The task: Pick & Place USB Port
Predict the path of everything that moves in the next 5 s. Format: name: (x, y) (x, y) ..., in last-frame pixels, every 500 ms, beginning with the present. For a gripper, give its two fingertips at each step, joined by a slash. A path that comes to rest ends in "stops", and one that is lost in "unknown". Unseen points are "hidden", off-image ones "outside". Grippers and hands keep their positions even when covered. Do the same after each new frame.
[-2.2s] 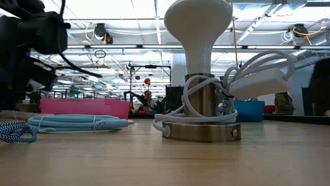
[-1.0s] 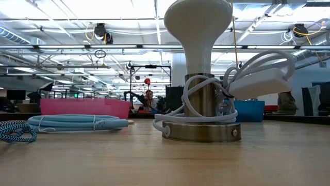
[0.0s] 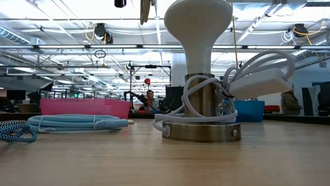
beige coiled cable: (145, 6) (160, 4) (155, 3) (192, 42) (212, 79) (217, 99) hidden hidden hidden hidden hidden
robot's left gripper: outside outside outside outside outside outside outside outside outside (53, 75)/(55, 72) (63, 93)/(73, 92)
robot's right gripper: outside outside outside (203, 46)/(204, 47) (216, 87)/(215, 86) (228, 105)/(228, 104) (219, 103)/(219, 102) (208, 88)/(212, 82) (186, 6)/(192, 14) outside outside

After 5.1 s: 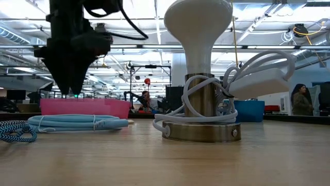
light blue coiled cable: (77, 123) (77, 123) (85, 124) (152, 52) (145, 50) (140, 67) (173, 65) (192, 60) (191, 55) (190, 50) (193, 50)
robot's left gripper: (64, 94)/(75, 94) (68, 113)/(77, 116) (64, 126)/(65, 127) (136, 62)/(138, 61) (161, 54)/(162, 53) (118, 85)/(119, 84) (160, 73)/(161, 73) (187, 76)/(188, 76) (187, 62)/(188, 62) (179, 46)/(180, 46) (169, 43)/(170, 42)
robot's right gripper: outside outside outside outside outside outside outside outside (235, 20)/(248, 28) (193, 24)/(202, 42) (197, 38)/(198, 40)

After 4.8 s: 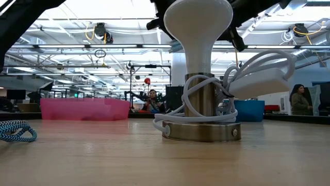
light blue coiled cable: (190, 47) (198, 54) (219, 74) hidden hidden hidden hidden hidden hidden hidden hidden
robot's left gripper: (180, 43)/(181, 43) (150, 39)/(151, 38) (150, 27)/(151, 27) (151, 22)/(152, 22) (151, 22)/(152, 21) (151, 19)/(151, 19) (151, 17)/(151, 17) (151, 17)/(151, 17) (151, 12)/(151, 12) stops
robot's right gripper: (195, 33)/(201, 43) (204, 51)/(205, 52) (214, 69)/(216, 70) (223, 87)/(224, 89) (224, 90)/(229, 93) (218, 79)/(229, 84) (222, 77)/(232, 80) (232, 88)/(232, 88) (230, 99)/(230, 99) (230, 100)/(230, 100) (221, 80)/(221, 80)

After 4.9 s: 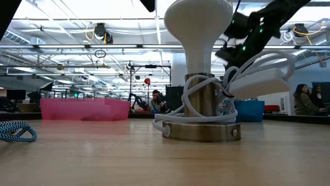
black and white braided cable: (9, 127) (9, 127) (9, 127) (10, 127) (19, 111) (53, 72) (83, 72) (92, 94) hidden hidden hidden
robot's left gripper: (151, 11)/(151, 11) outside outside outside outside (67, 59)/(69, 59) (86, 71)/(87, 71) (94, 97)/(94, 97) (90, 101)/(94, 102) (82, 86)/(89, 86) (41, 49)/(52, 47)
robot's right gripper: (225, 91)/(225, 91) (222, 13)/(222, 13) outside/(227, 5) outside outside outside outside outside outside outside outside

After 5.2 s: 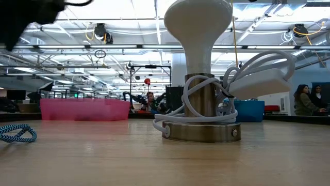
small grey-white cable: hidden hidden hidden (66, 71) (68, 81) (70, 97) hidden hidden hidden hidden hidden
robot's left gripper: outside/(7, 51) outside outside (43, 92)/(46, 91) (74, 82)/(76, 81) (68, 101)/(71, 102) (83, 91)/(92, 89) (76, 38)/(86, 26) outside outside outside

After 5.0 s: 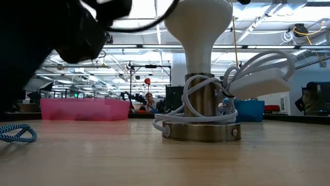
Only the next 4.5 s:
blue and black braided cable: (12, 133) (25, 129) (62, 97) (89, 78) (86, 99) hidden hidden hidden hidden hidden
robot's left gripper: outside outside (83, 52)/(85, 52) (91, 79)/(93, 79) (87, 99)/(89, 99) (87, 103)/(95, 104) (119, 53)/(125, 46) outside (81, 42)/(85, 30) (79, 109)/(86, 103)
robot's right gripper: outside outside outside outside outside outside outside (259, 14)/(259, 14) (258, 41)/(258, 41) (253, 43)/(253, 43)

